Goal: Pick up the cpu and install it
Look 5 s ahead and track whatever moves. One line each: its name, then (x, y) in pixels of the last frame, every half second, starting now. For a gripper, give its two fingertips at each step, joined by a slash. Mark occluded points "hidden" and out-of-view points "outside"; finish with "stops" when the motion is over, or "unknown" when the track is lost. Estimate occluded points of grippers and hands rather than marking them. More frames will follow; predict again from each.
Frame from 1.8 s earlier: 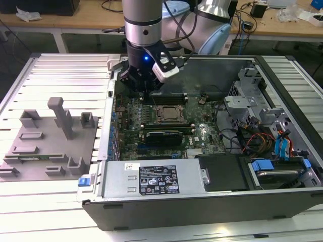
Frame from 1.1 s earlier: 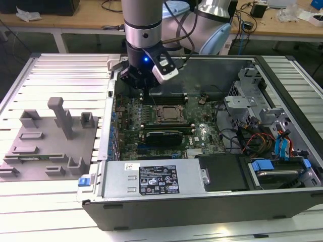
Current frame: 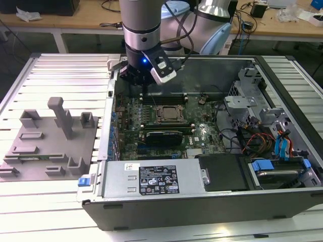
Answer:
metal CPU socket lever: (153, 100) (153, 100) (153, 100) (153, 100) (153, 100) (153, 100) (154, 100) (155, 100) (156, 99) (158, 99) (163, 100)
gripper: (145, 92)/(145, 92) (144, 93)/(144, 93) (144, 93)/(144, 93) (144, 91)/(144, 91) (144, 91)/(144, 91) (146, 91)/(146, 91) (149, 91)/(149, 91) (151, 91)/(151, 91) (154, 91)/(154, 91) (156, 91)/(155, 91) (158, 91)/(158, 91)

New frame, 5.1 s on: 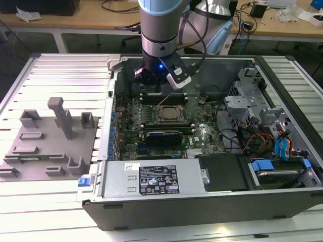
gripper: (158, 91)/(158, 91) (160, 91)/(160, 91) (160, 91)/(160, 91) (161, 92)/(161, 92) (161, 92)/(161, 92) (162, 93)/(161, 93) (162, 95)/(161, 95) (162, 96)/(162, 96) stops

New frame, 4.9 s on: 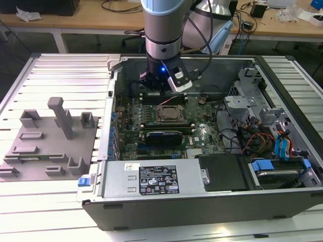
gripper: (163, 97)/(163, 97) (163, 98)/(163, 98) (164, 100)/(164, 99) (165, 101)/(165, 101) (166, 102)/(165, 102) stops

